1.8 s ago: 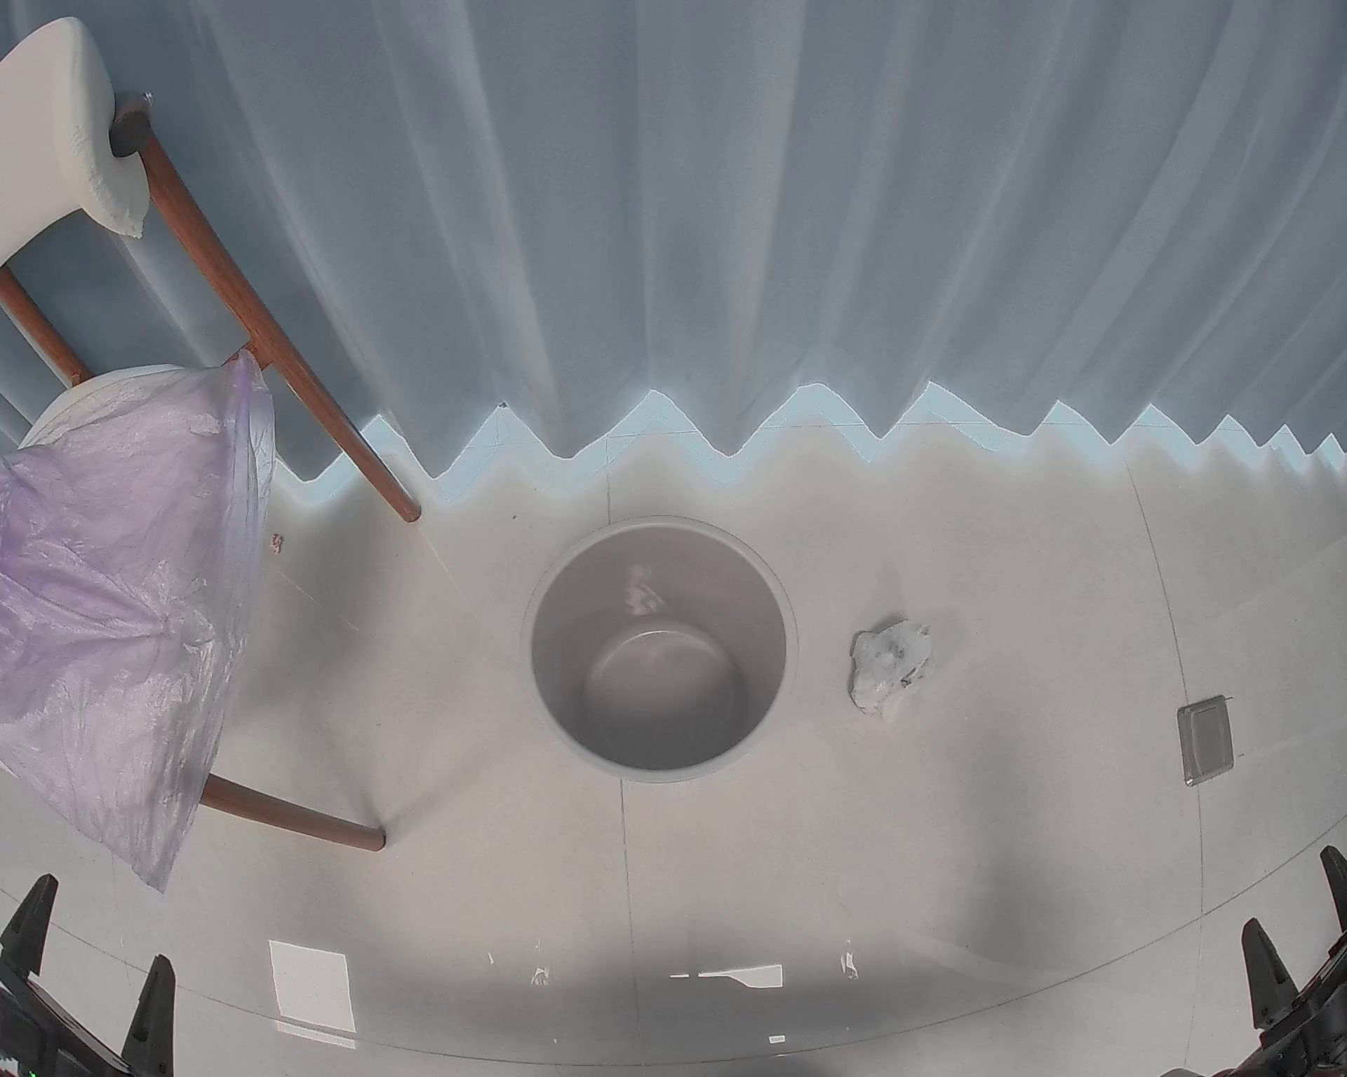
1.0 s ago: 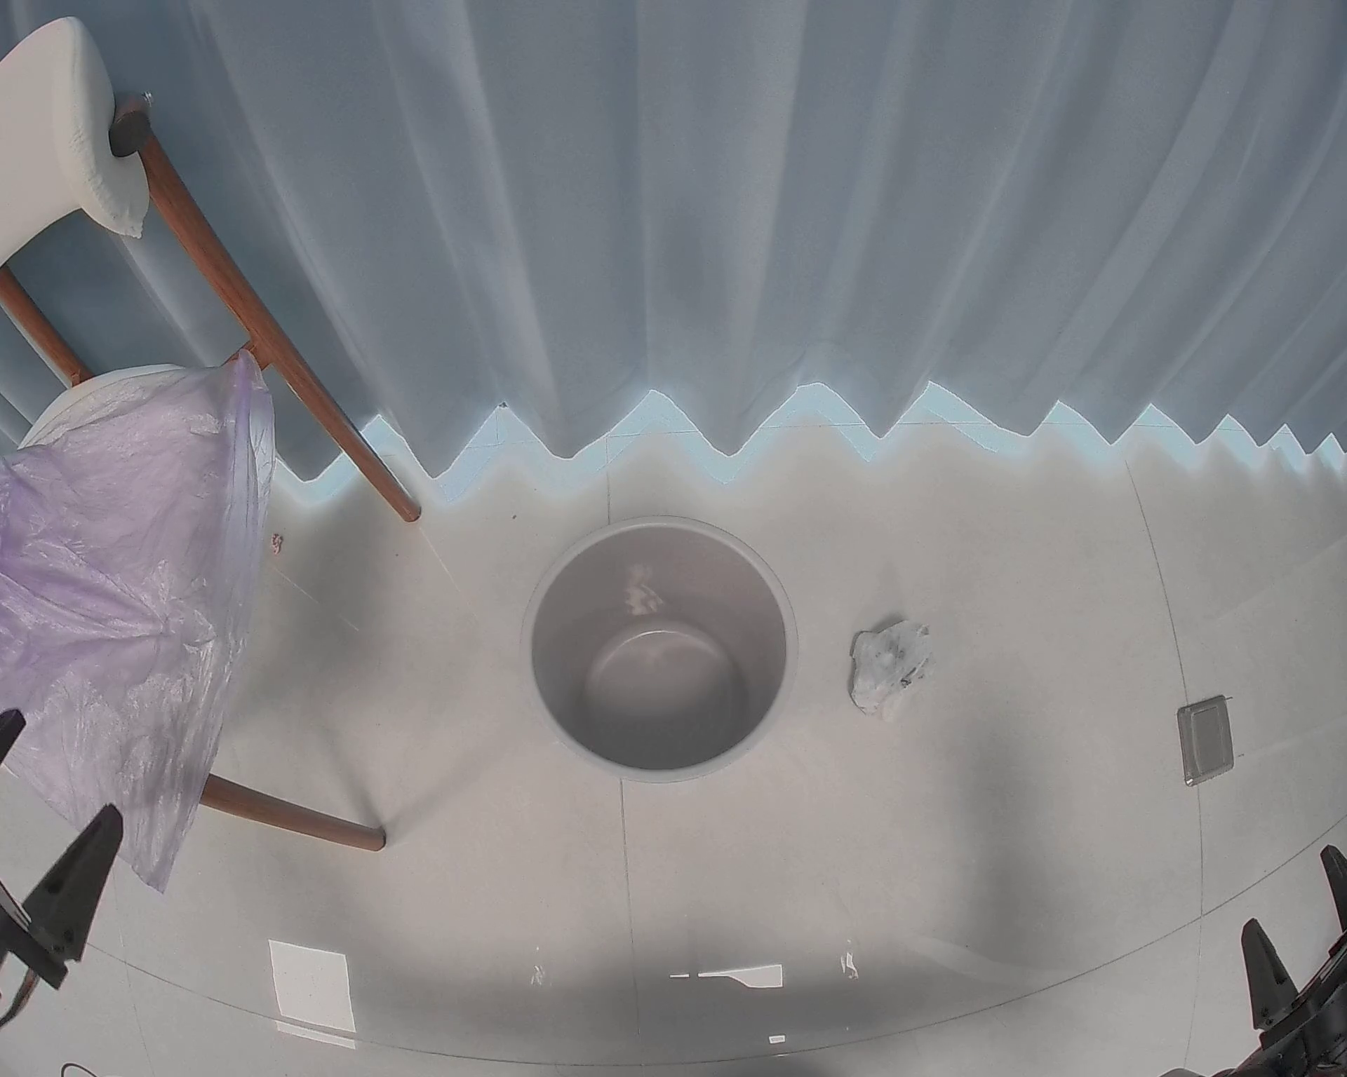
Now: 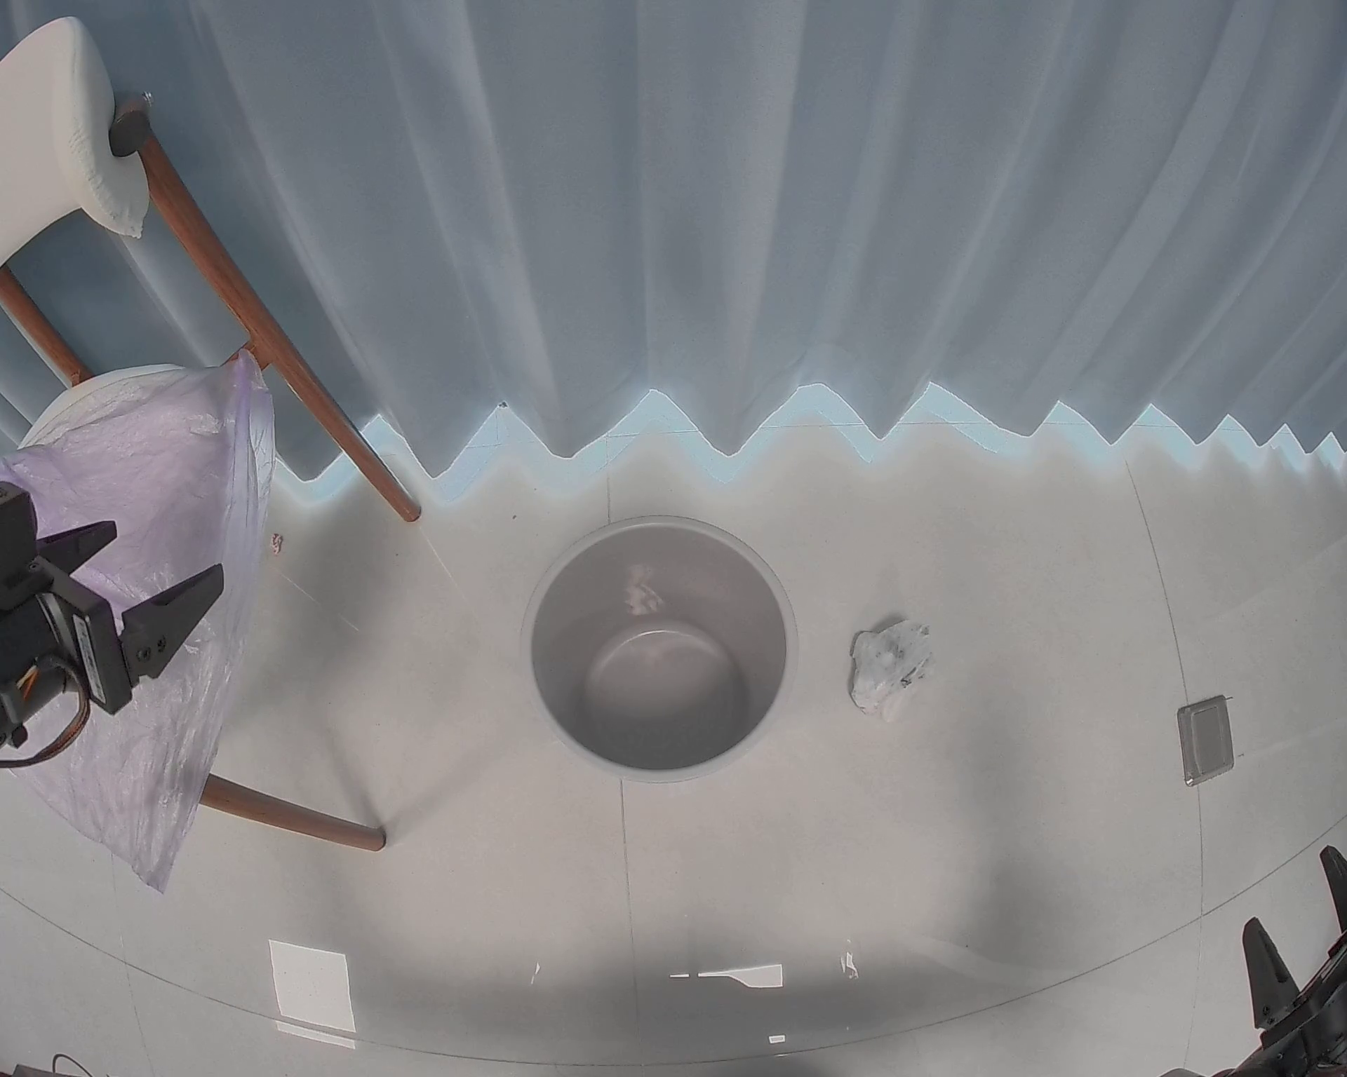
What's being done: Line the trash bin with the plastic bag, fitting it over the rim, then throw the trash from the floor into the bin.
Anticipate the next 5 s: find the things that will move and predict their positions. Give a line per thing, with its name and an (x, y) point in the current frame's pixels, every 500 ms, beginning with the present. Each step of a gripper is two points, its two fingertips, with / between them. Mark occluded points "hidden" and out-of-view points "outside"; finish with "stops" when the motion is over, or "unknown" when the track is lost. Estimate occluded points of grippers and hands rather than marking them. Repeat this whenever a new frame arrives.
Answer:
purple plastic bag: (122, 606) (122, 606) (122, 606) (122, 606) (119, 599) (116, 591) (134, 578) (157, 556) (213, 467) (307, 435) (408, 416)
robot's left gripper: (111, 524)/(212, 569) (154, 510)/(261, 576) (171, 515)/(278, 600) (173, 547)/(272, 635) (156, 535)/(249, 612) (181, 557)/(187, 561) (207, 534)/(214, 535) (218, 500)/(223, 498) (243, 338)/(243, 332) (325, 328)/(323, 322) (429, 198)/(426, 189)

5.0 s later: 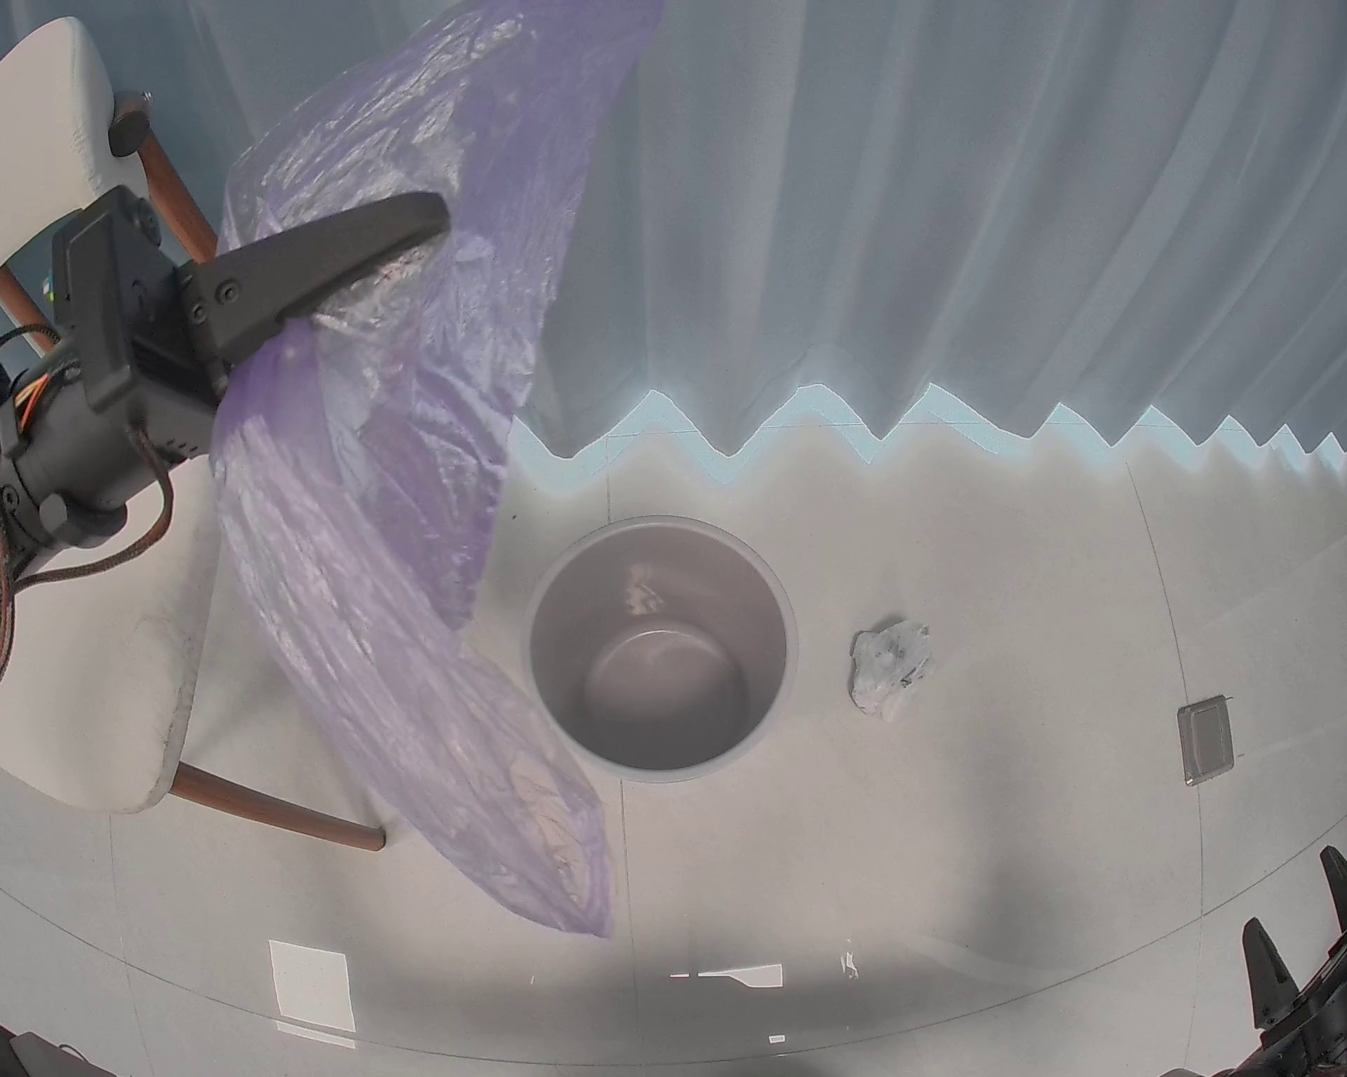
purple plastic bag: (408, 416) (451, 442) (494, 467) (525, 483) (543, 491) (578, 506) (610, 536) (630, 579) (661, 617) (672, 634) (664, 633)
robot's left gripper: (429, 198)/(426, 189) (467, 157)/(464, 146) (470, 237)/(468, 228) (486, 315)/(485, 307) (531, 385)/(530, 380) (568, 410)/(568, 406) (601, 482)/(602, 479) (617, 531)/(618, 529) (695, 545)/(696, 544) (728, 532)/(730, 531) (680, 520)/(681, 519)

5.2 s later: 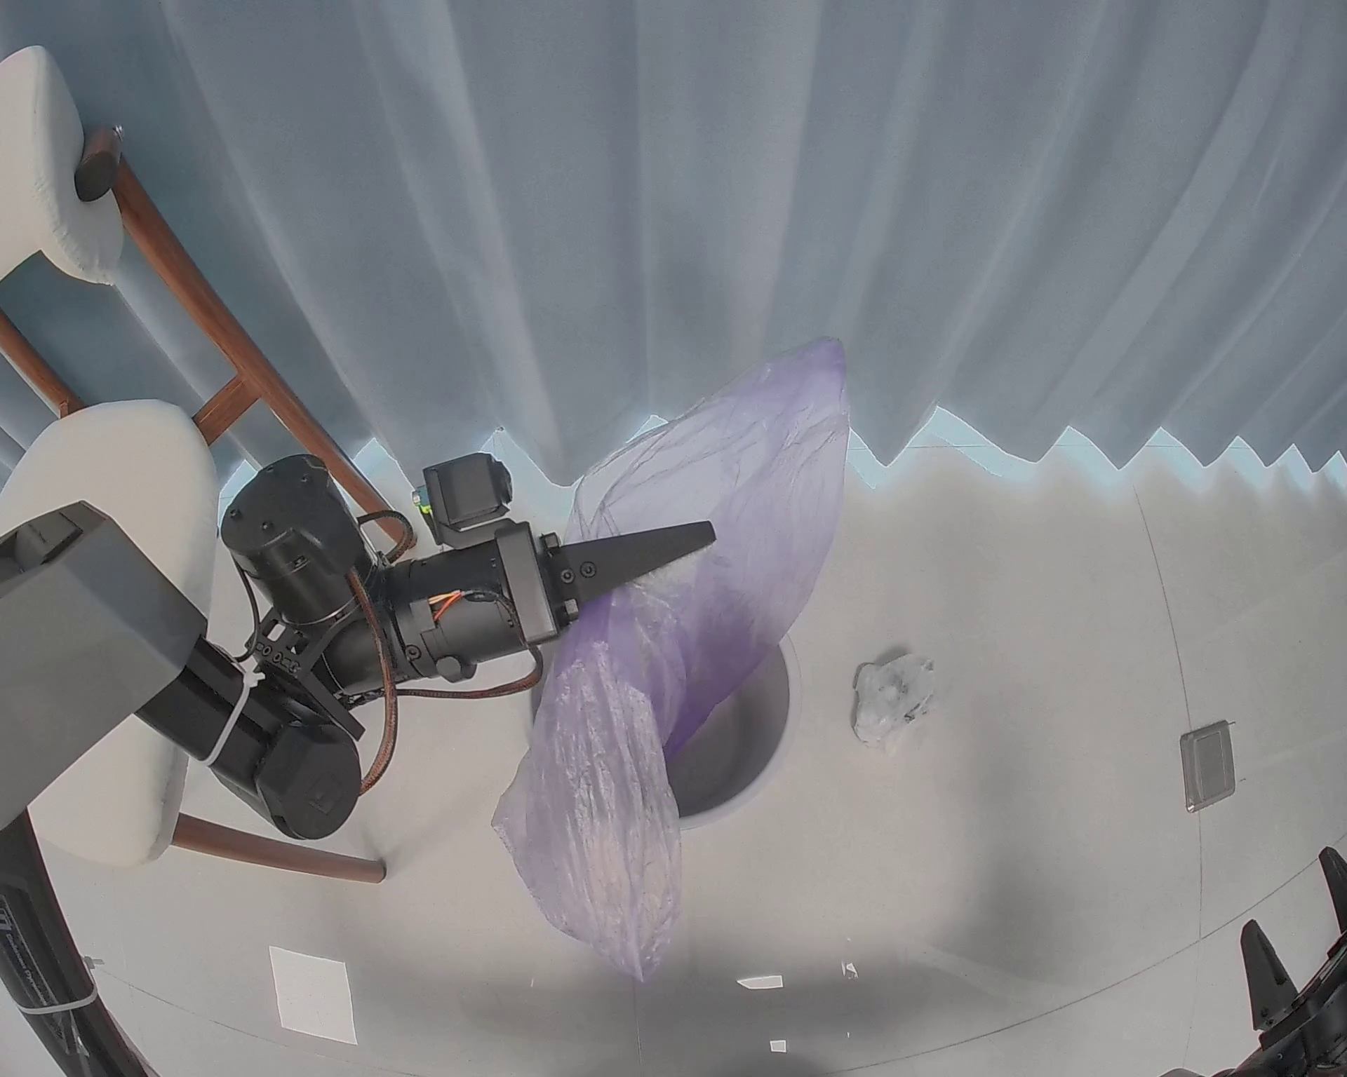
purple plastic bag: (665, 642) (690, 663) (682, 652) (671, 656) (661, 660) (652, 664) (650, 666) (674, 682) (669, 711) (669, 716) (679, 681)
robot's left gripper: (704, 527)/(705, 526) (737, 558)/(739, 558) (722, 544)/(724, 544) (699, 565)/(700, 566) (681, 594)/(684, 595) (669, 589)/(673, 590) (664, 581)/(669, 581) (724, 603)/(729, 604) (717, 576)/(722, 576) (749, 512)/(754, 512) (753, 479)/(758, 478)
robot's right gripper: (1246, 932)/(1317, 861) (1288, 896)/outside (1264, 823)/(1298, 766) (1126, 772)/(1179, 744) (1006, 688)/(1076, 688) (947, 621)/(1021, 633) (902, 596)/(934, 600) (819, 548)/(824, 548) (737, 631)/(742, 629) (695, 712)/(700, 710) (843, 687)/(847, 686)

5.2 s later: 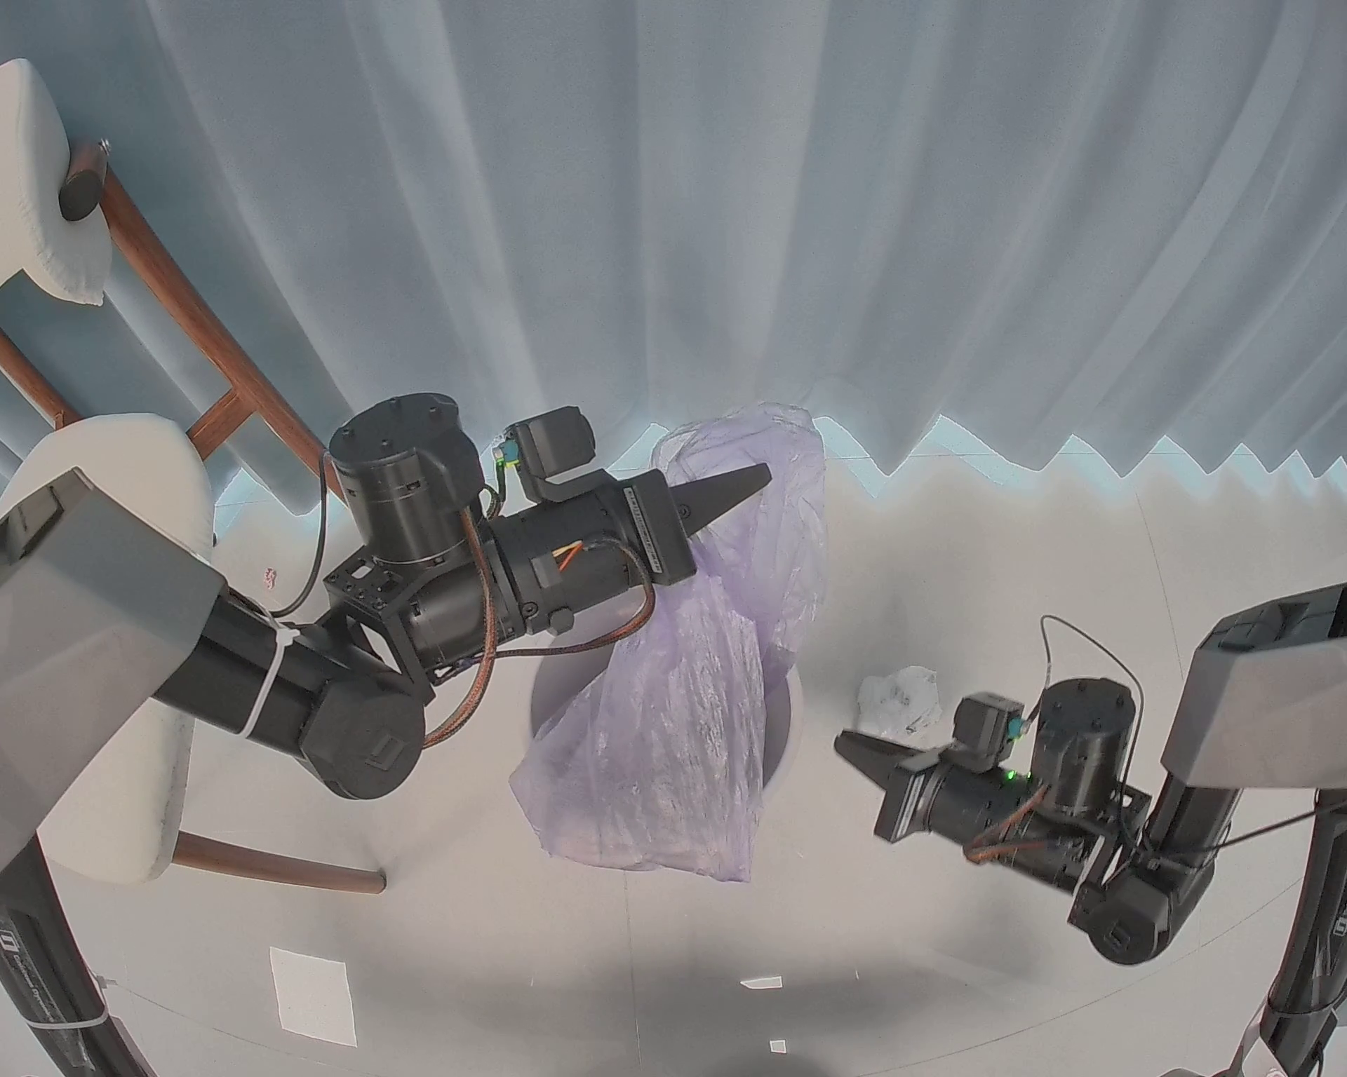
purple plastic bag: (682, 661) (682, 646) (671, 642) (682, 634) (692, 627) (693, 639) (684, 664) (682, 663) (672, 672) (656, 690) (654, 703)
robot's left gripper: (757, 465)/(762, 464) (760, 452)/(765, 451) (765, 458)/(770, 456) (764, 458)/(769, 457) (766, 469)/(771, 468) (748, 511)/(753, 510) (717, 544)/(722, 544) (721, 529)/(727, 529) (721, 570)/(727, 570) (687, 629)/(693, 632) (656, 662)/(660, 668)
robot's right gripper: (837, 753)/(842, 752) (662, 895)/(667, 893) (494, 914)/(500, 912) (552, 743)/(558, 743) (664, 660)/(670, 661) (598, 833)/(605, 832) (665, 942)/(671, 940) (851, 803)/(855, 803) (911, 755)/(914, 756) (917, 717)/(920, 718) (857, 701)/(861, 704)

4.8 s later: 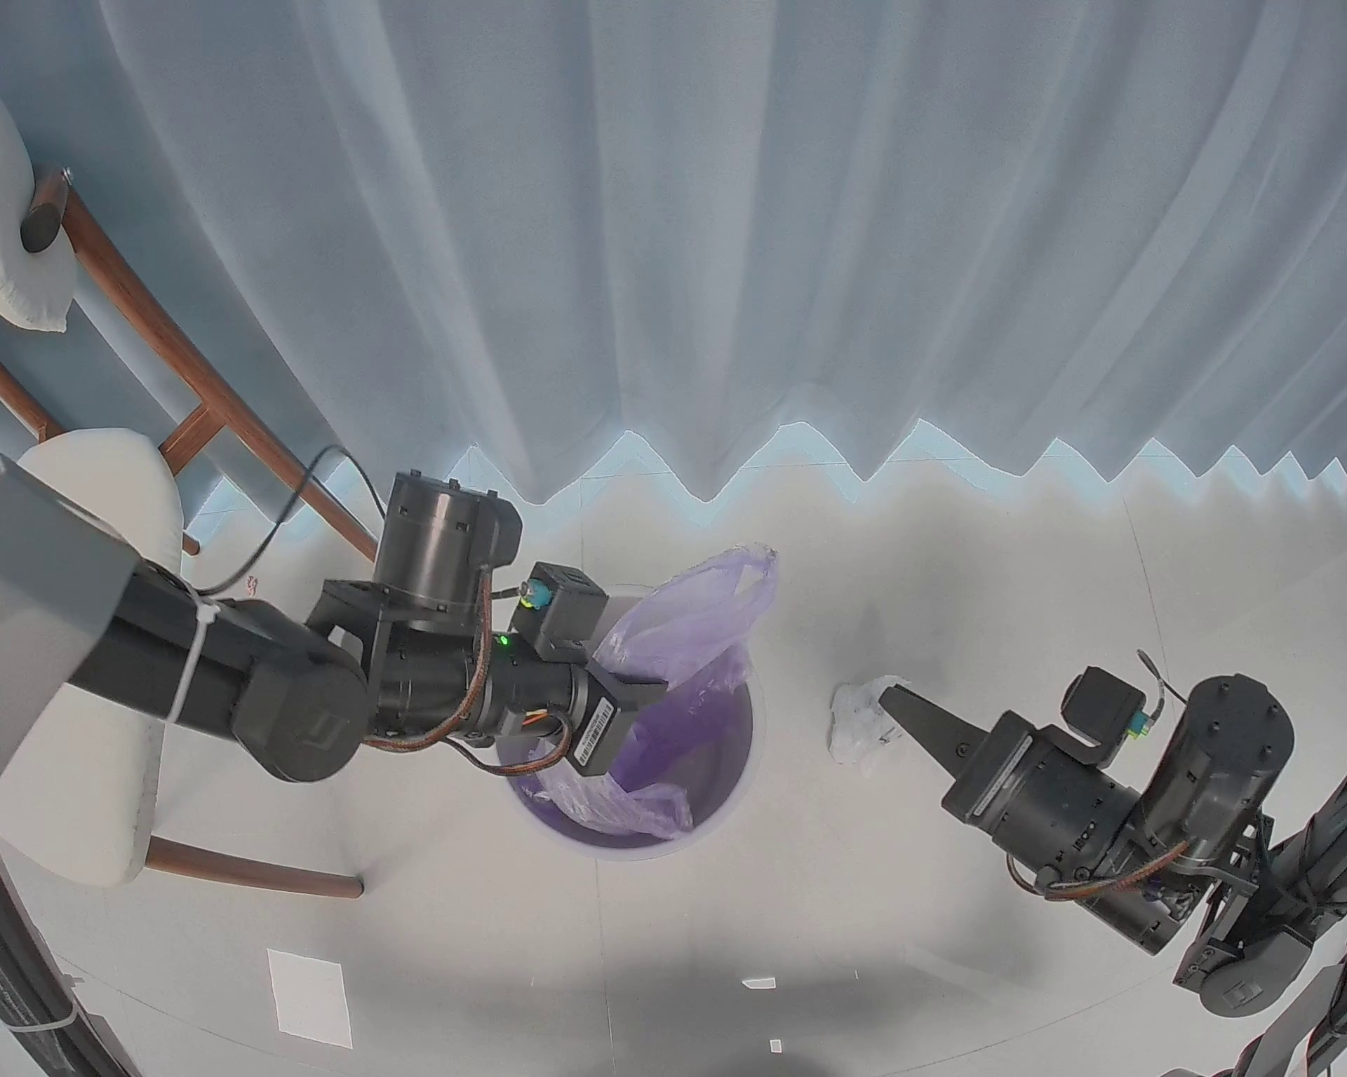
purple plastic bag: (655, 705) (652, 700) (644, 755) (644, 756) (644, 757) (635, 756) (638, 758) (645, 759) (646, 775) stops
robot's left gripper: (656, 676)/(662, 681) (638, 667)/(640, 676) (620, 749)/(621, 759) (618, 751)/(619, 760) (604, 743)/(605, 752) (602, 740)/(604, 749) (594, 756)/(596, 765) (637, 795)/(640, 805) (637, 877)/(638, 886) (653, 838)/(668, 906) (660, 715)/(726, 862)
robot's right gripper: (885, 707)/(889, 709) (834, 708)/(839, 712) (802, 698)/(866, 767) (759, 734)/(837, 806) (724, 734)/(804, 803) (704, 741)/(783, 807) (737, 700)/(809, 771) (759, 707)/(763, 711) (793, 733)/(798, 735) (809, 728)/(814, 729) (817, 733)/(822, 735)

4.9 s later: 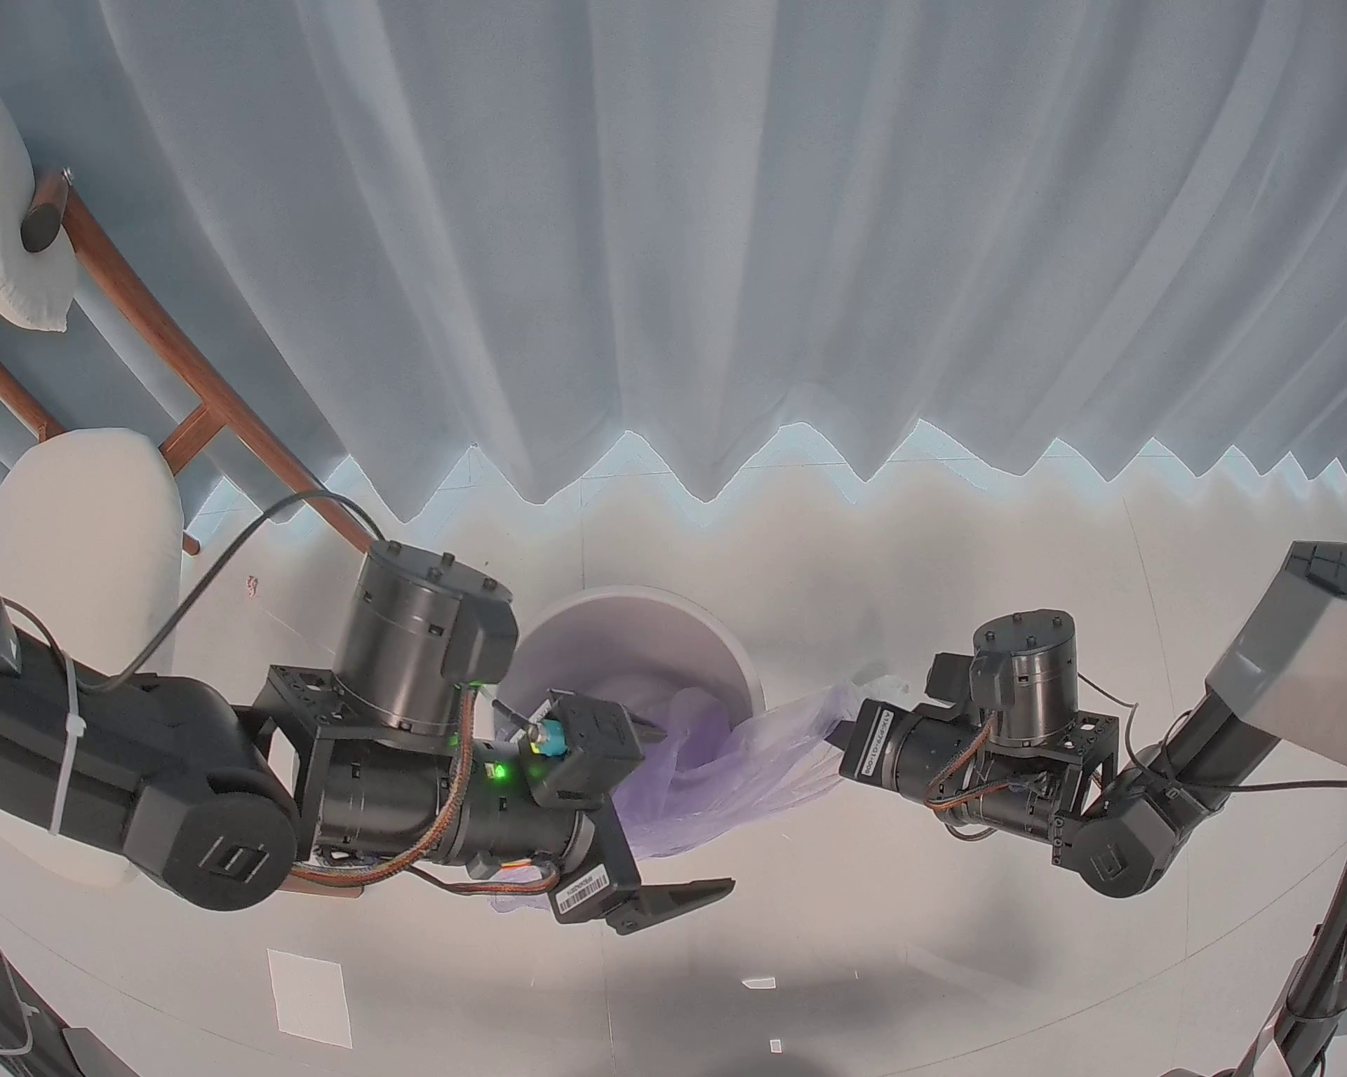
purple plastic bag: (642, 778) (638, 778) (633, 776) (632, 772) (630, 769) (621, 758) (620, 755) (626, 760) (634, 766) (646, 770) (655, 769)
robot's left gripper: (662, 732)/(725, 877) (570, 740)/(635, 884) (498, 727)/(563, 860) (465, 707)/(534, 830) (457, 665)/(529, 776) (437, 619)/(511, 719) (423, 591)/(499, 683) (395, 603)/(468, 692) (443, 652)/(510, 751) (452, 683)/(517, 785) (473, 676)/(536, 770)
robot's right gripper: (817, 734)/(822, 735) (816, 740)/(820, 741) (814, 733)/(819, 735) (814, 736)/(819, 737) (815, 728)/(820, 729) (817, 722)/(822, 723) (819, 726)/(824, 727) (822, 725)/(826, 727) (825, 730)/(829, 731) (825, 726)/(830, 728) (844, 734)/(849, 735)

